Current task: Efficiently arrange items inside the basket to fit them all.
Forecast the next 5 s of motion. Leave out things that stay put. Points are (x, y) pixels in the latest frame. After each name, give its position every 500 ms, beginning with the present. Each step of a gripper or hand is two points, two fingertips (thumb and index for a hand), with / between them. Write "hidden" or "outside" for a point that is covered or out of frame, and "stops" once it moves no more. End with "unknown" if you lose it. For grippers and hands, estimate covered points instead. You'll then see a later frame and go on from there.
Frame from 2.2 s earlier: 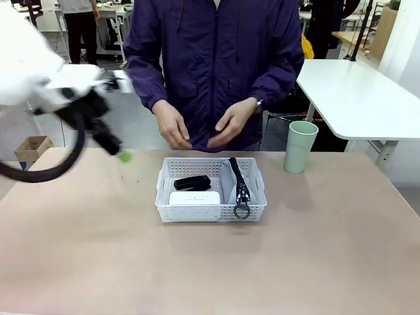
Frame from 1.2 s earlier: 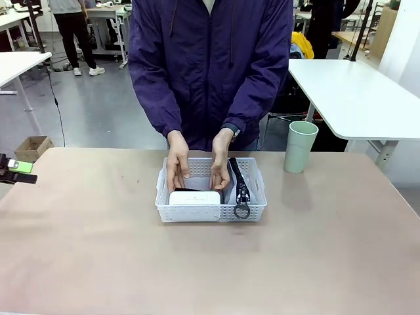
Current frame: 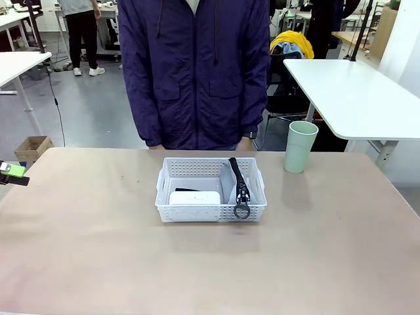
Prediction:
hand on the left: (164, 156)/(159, 168) (163, 156)/(158, 168) (162, 156)/(157, 167) (164, 156)/(160, 167) (173, 156)/(168, 167) (174, 156)/(170, 167) (171, 156)/(167, 167) (171, 156)/(167, 167) (173, 156)/(169, 167) (175, 155)/(171, 167) (177, 155)/(173, 167)
hand on the right: (236, 157)/(240, 169) (237, 157)/(241, 168) (238, 156)/(243, 168) (242, 156)/(247, 168) (251, 157)/(255, 169) (253, 157)/(257, 169) (250, 157)/(254, 169) (249, 157)/(253, 169) (251, 157)/(255, 169) stops
robot's right gripper: outside (384, 179)/(381, 170) (355, 182)/(349, 187) (354, 177)/(346, 184) (335, 158)/(324, 171) (313, 163)/(305, 176) (305, 163)/(299, 175) (298, 159)/(293, 170) (295, 153)/(290, 164) (297, 144)/(292, 154) (294, 141)/(291, 148)

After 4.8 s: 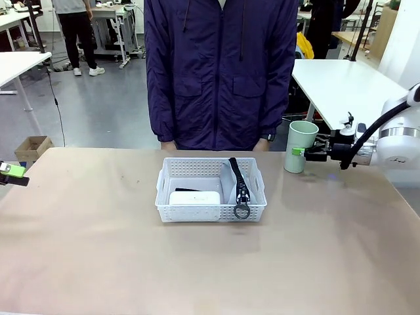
light green cup: (300, 146) (299, 147) (304, 146) (328, 167) (326, 164) (324, 160) (247, 142) (214, 140) (207, 145) (202, 152) (200, 160)
robot's right gripper: (298, 140)/(293, 150) (292, 144)/(291, 146) (299, 143)/(297, 148) (320, 162)/(320, 169) (323, 167)/(323, 177) (317, 154)/(317, 168) (240, 122)/(241, 145) (208, 140)/(213, 163) (206, 140)/(211, 163) (192, 144)/(193, 163) (192, 156)/(190, 172)

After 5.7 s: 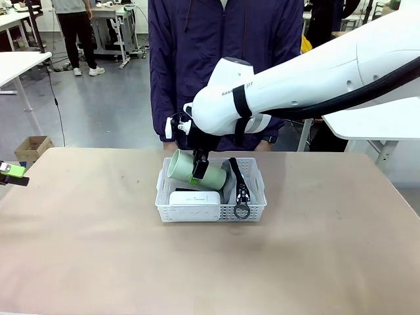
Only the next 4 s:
robot's right gripper: (194, 167)/(192, 183) (192, 167)/(190, 183) (192, 166)/(190, 184) (192, 166)/(191, 183) (198, 150)/(196, 168) (257, 125)/(255, 141) (343, 157)/(350, 155) (372, 180)/(388, 167) (372, 180)/(388, 167)

